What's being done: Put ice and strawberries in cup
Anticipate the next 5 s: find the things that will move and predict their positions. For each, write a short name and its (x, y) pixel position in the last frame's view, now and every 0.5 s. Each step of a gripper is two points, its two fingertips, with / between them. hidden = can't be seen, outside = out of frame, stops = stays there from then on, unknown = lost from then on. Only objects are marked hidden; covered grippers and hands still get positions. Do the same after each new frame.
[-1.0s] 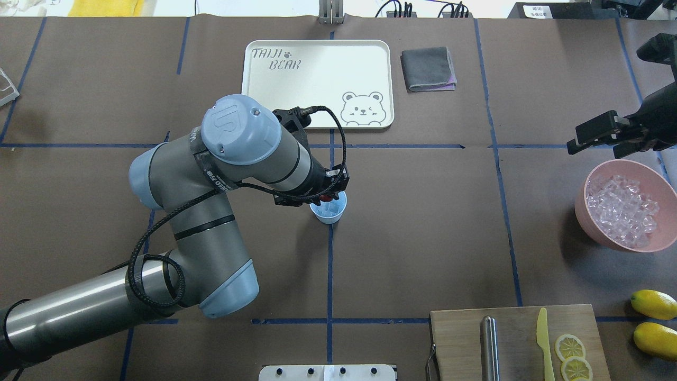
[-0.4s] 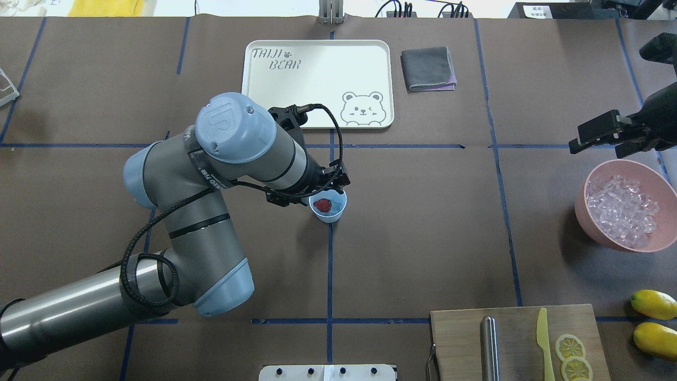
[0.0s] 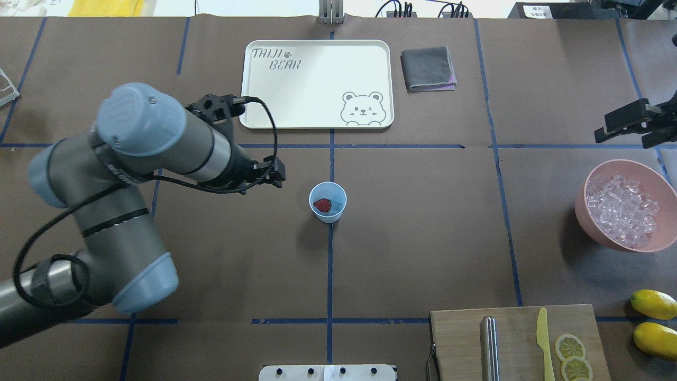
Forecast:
robot's left gripper: (239, 188)/(271, 183) (76, 157)/(109, 164) outside outside outside outside outside outside outside outside outside
robot's right gripper: (601, 137)/(645, 142) (676, 127)/outside outside outside outside outside outside outside outside stops

